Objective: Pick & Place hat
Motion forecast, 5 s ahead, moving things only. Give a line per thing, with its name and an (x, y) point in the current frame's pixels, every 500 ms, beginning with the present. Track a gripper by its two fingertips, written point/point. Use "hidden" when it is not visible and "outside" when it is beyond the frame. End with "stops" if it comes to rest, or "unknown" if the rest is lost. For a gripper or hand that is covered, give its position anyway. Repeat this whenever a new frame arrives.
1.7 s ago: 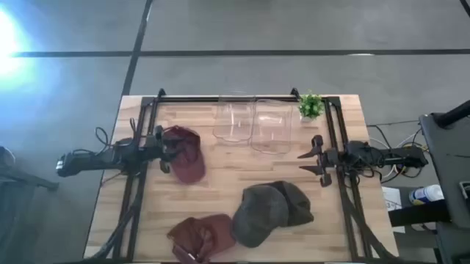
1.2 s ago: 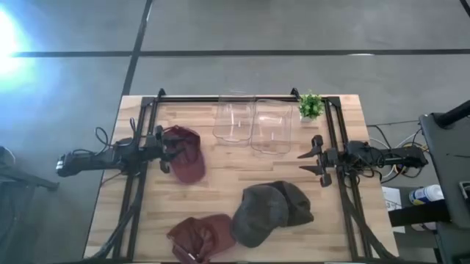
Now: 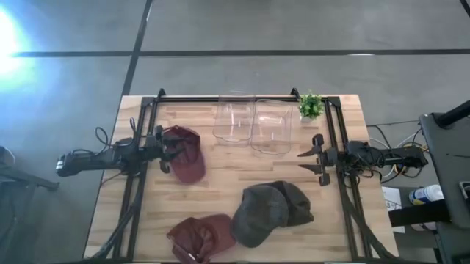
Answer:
black baseball cap: (283, 204) (283, 204) (283, 204) (283, 204) (283, 204) (283, 204) (283, 204) (283, 204) (281, 202) (277, 195) (278, 192)
robot's left gripper: (186, 141)/(187, 149) (186, 141)/(187, 149) (186, 141)/(187, 149) (186, 141)/(187, 149) (186, 141)/(187, 149) (183, 140)/(180, 142) (189, 174)/(186, 179) (203, 149)/(203, 151) (217, 186)/(217, 195) (235, 200)/(235, 208) (252, 200)/(252, 209)
robot's right gripper: (298, 165)/(297, 157) (298, 150)/(297, 149) (296, 148)/(294, 148) (286, 189)/(288, 184) (283, 202)/(284, 196) (270, 205)/(273, 200) (288, 224)/(293, 218) (281, 239)/(287, 234) (276, 229)/(281, 226) (265, 213)/(270, 210) (252, 212)/(255, 206)

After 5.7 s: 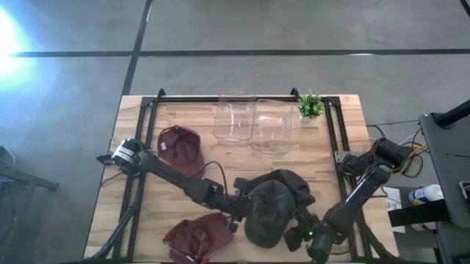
gray baseball cap: (269, 213) (264, 213) (262, 209) (265, 199) (245, 197) (234, 208) (250, 197) (252, 186) (253, 183) (253, 186) (253, 189)
black baseball cap: (281, 191) (279, 190) (280, 187) (287, 181) (290, 177) (292, 176) (301, 171) stops
robot's left gripper: (253, 205)/(251, 214) (256, 213)/(253, 222) (257, 219)/(253, 227) (265, 200)/(263, 209) (234, 202)/(234, 211) (220, 191)/(222, 201) (225, 178)/(227, 189) (227, 163)/(231, 174) (213, 181)/(215, 191) (211, 197)/(214, 206) (227, 186)/(231, 193)
robot's right gripper: (284, 235)/(289, 231) (284, 220)/(289, 217) (269, 218)/(272, 213) (263, 223)/(263, 216) (255, 226)/(257, 220) (262, 222)/(263, 217) (272, 202)/(272, 202) (280, 189)/(280, 188) (273, 190)/(273, 189) stops

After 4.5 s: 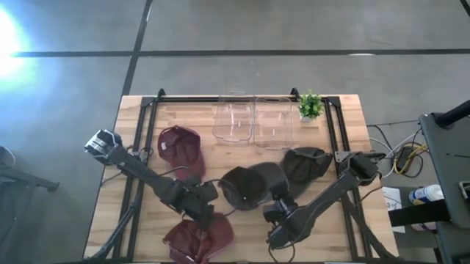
gray baseball cap: (253, 186) (253, 189) (252, 190) (251, 190) (250, 192) (249, 195) (248, 194) (251, 197) (253, 199) (255, 202) (255, 204)
robot's left gripper: (211, 197)/(214, 206) (227, 186)/(231, 193) (238, 191)/(241, 199) (218, 188)/(217, 197) (225, 188)/(222, 197) (228, 194)/(226, 198) (240, 202)/(240, 202) (250, 195)/(250, 195) (253, 188)/(253, 189) (252, 197)/(250, 203) (254, 192)/(252, 198)
robot's right gripper: (275, 189)/(275, 189) (274, 191)/(274, 191) (272, 193)/(272, 193) (273, 192)/(273, 192) (272, 193)/(272, 193) (271, 194)/(271, 194) (263, 191)/(263, 190) (263, 200)/(263, 200) (269, 208)/(268, 205) (280, 209)/(276, 199) (282, 209)/(278, 199)

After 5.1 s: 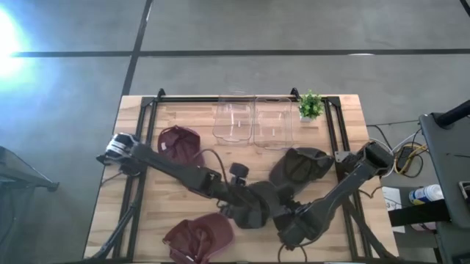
gray baseball cap: (256, 205) (257, 205) (259, 204) (261, 202) stops
robot's left gripper: (249, 188)/(247, 195) (238, 207)/(236, 213) (243, 204)/(242, 209) (243, 195)/(242, 201) (249, 192)/(248, 198) (253, 188)/(252, 195) (229, 188)/(230, 194) (231, 183)/(233, 188) (230, 185)/(232, 190) (225, 195)/(224, 201) (236, 203)/(234, 208)
robot's right gripper: (284, 209)/(280, 199) (260, 213)/(260, 204) (253, 221)/(253, 218) (268, 219)/(269, 217) (263, 220)/(263, 218) (280, 202)/(281, 198) (297, 215)/(299, 212) (292, 225)/(297, 219) (290, 230)/(294, 223) (291, 229)/(289, 221) (284, 218)/(283, 209)

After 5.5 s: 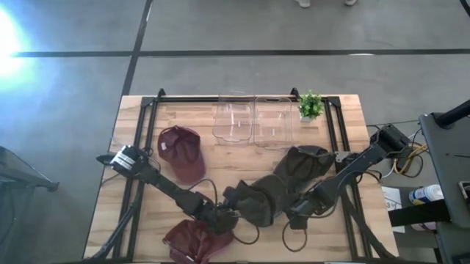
gray baseball cap: (261, 200) (264, 198) (266, 197) (267, 195) stops
black baseball cap: (303, 169) (305, 167) (307, 166) (309, 165) stops
maroon baseball cap: (198, 238) (202, 237) (205, 236) (208, 235) (209, 234) (211, 234) (211, 234) (209, 234) (206, 235) (208, 235) (211, 233)
robot's left gripper: (241, 210)/(238, 215) (245, 209)/(243, 213) (252, 201)/(251, 206) (250, 205)/(248, 210) (252, 202)/(249, 207) (256, 200)/(254, 204) (256, 202)/(256, 202) (253, 199)/(252, 202) (249, 200)/(247, 204) (248, 200)/(246, 205) (252, 195)/(250, 200)
robot's right gripper: (284, 208)/(283, 200) (277, 202)/(277, 194) (277, 203)/(276, 196) (277, 203)/(276, 196) (277, 205)/(276, 198) (277, 208)/(275, 201) (277, 208)/(275, 201) (275, 205)/(274, 198) (276, 204)/(273, 193) (268, 207)/(266, 197) (268, 207)/(267, 200)

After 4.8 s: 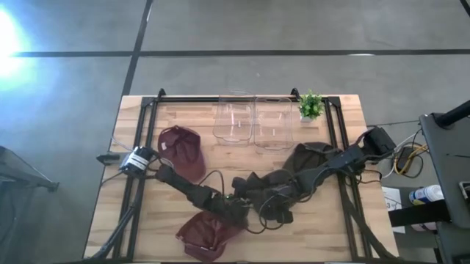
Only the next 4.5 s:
gray baseball cap: (269, 193) (270, 189) (271, 187) (272, 186) (272, 183) (267, 178) (253, 181) (244, 186) (242, 190) (239, 192)
maroon baseball cap: (210, 234) (211, 233) (211, 232) (212, 230) (215, 227) (215, 224) (213, 223) stops
robot's left gripper: (251, 195)/(250, 200) (252, 195)/(250, 200) (250, 195)/(249, 200) (251, 194)/(248, 199) (253, 192)/(253, 193) (248, 185)/(248, 185) (240, 174)/(240, 174) (228, 187)/(228, 187) (229, 194)/(229, 194) (231, 194)/(231, 194)
robot's right gripper: (271, 209)/(269, 201) (268, 200)/(267, 194) (268, 198)/(267, 189) (271, 201)/(270, 191) (272, 203)/(271, 194) (270, 200)/(269, 190) (273, 190)/(273, 180) (275, 212)/(275, 202) (261, 215)/(260, 204) (263, 214)/(262, 203)

